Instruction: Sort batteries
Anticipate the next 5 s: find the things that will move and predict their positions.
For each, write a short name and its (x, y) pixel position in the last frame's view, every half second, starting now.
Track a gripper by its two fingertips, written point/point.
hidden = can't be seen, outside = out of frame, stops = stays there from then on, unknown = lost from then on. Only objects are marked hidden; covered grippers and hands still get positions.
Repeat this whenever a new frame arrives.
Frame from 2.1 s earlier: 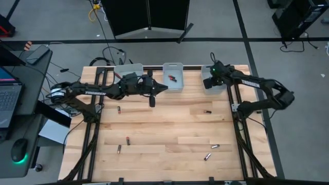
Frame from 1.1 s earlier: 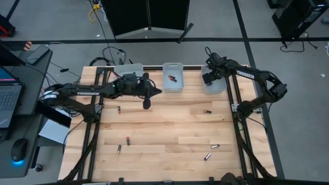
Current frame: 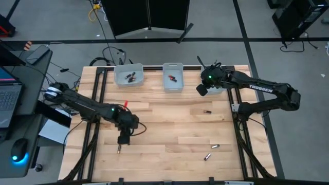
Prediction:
robot's left gripper: (130, 132)/(130, 134) (131, 135)/(127, 141) (132, 136)/(126, 141) (130, 138)/(126, 141) (129, 136)/(128, 137) (142, 110)/(142, 112) (157, 83)/(157, 85) (169, 80)/(169, 81) (170, 85)/(170, 87) stops

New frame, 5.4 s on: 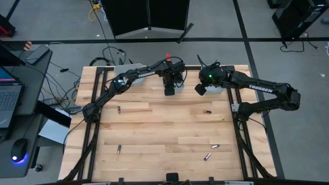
robot's left gripper: (170, 86)/(170, 88) (171, 87)/(171, 89) (173, 83)/(173, 86) (185, 81)/(185, 81) (191, 79)/(191, 79) (195, 84)/(195, 84) (199, 87)/(199, 87) (179, 89)/(179, 89) (161, 95)/(161, 95) stops
robot's right gripper: (199, 79)/(200, 78) (199, 79)/(200, 78) (199, 79)/(200, 79) (198, 78)/(198, 78) (198, 80)/(198, 80) (199, 84)/(199, 84) (200, 84)/(200, 84) (198, 87)/(199, 87) (197, 94)/(197, 94) (202, 114)/(202, 113) (211, 139)/(211, 136)

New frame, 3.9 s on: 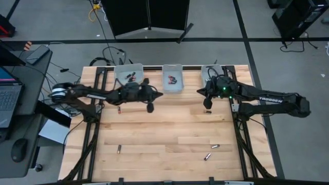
robot's right gripper: (197, 92)/(197, 92) (200, 110)/(201, 109) (209, 134)/(209, 132) (217, 152)/(216, 145) (216, 149)/(215, 143) (211, 136)/(211, 134) (206, 89)/(206, 88) (209, 77)/(210, 77) (208, 78)/(211, 77) (209, 79)/(212, 77) (204, 91)/(204, 90)

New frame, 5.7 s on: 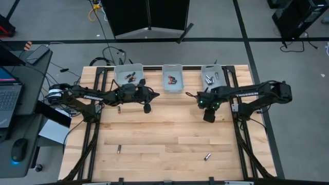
copper and black battery: hidden hidden hidden (178, 106) (173, 101) (173, 101) (173, 101) (169, 95) (162, 86) (152, 75) hidden
robot's left gripper: (159, 94)/(160, 94) (159, 95)/(159, 95) (159, 95)/(159, 96) (161, 96)/(161, 97) (163, 96)/(163, 98) (172, 97)/(172, 103) (174, 98)/(174, 103) (176, 99)/(176, 101) (172, 91)/(172, 92) (152, 75)/(152, 76) (131, 68)/(132, 69)
robot's right gripper: (207, 114)/(208, 110) (208, 115)/(209, 111) (210, 115)/(211, 113) (186, 111)/(186, 110) (172, 101)/(172, 100) (172, 101)/(172, 100) (172, 102)/(172, 100) (172, 102)/(172, 100) (172, 98)/(173, 93) (173, 97)/(174, 92) (173, 96)/(174, 91)

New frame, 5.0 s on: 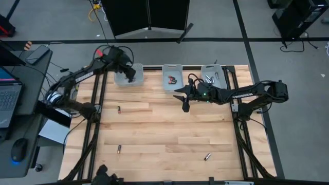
red and black battery: (119, 109) (119, 109) (119, 109) (119, 109) (119, 109) (119, 109) hidden hidden hidden hidden (162, 90)
robot's left gripper: (131, 68)/(132, 69) (133, 76)/(134, 76) (132, 77)/(133, 78) (132, 70)/(135, 73) (129, 85)/(133, 87) (121, 103)/(125, 105) (117, 111)/(121, 111) (117, 111)/(121, 112) (121, 109)/(123, 110) (137, 98)/(138, 99) (158, 92)/(158, 93)

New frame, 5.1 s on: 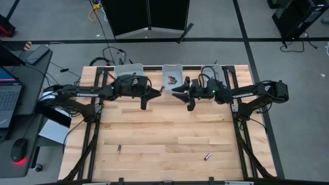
red and black battery: (162, 90) (169, 90) (176, 91) (174, 80) (171, 70) hidden hidden hidden hidden (178, 79) (179, 78)
robot's left gripper: (161, 93)/(161, 94) (168, 93)/(168, 95) (176, 94)/(175, 95) (174, 87)/(173, 90) (163, 90)/(163, 95) (159, 95)/(159, 99) (160, 95)/(159, 100) (160, 96)/(160, 100) (160, 95)/(160, 99) (162, 91)/(162, 95) (161, 89)/(162, 93)
robot's right gripper: (172, 94)/(172, 90) (174, 91)/(173, 86) (174, 91)/(173, 86) (173, 86)/(173, 84) (171, 71)/(171, 69) (170, 73)/(170, 72) (172, 73)/(173, 72) (174, 77)/(174, 76) (173, 74)/(175, 69) (187, 102)/(187, 102) (204, 140)/(205, 135)

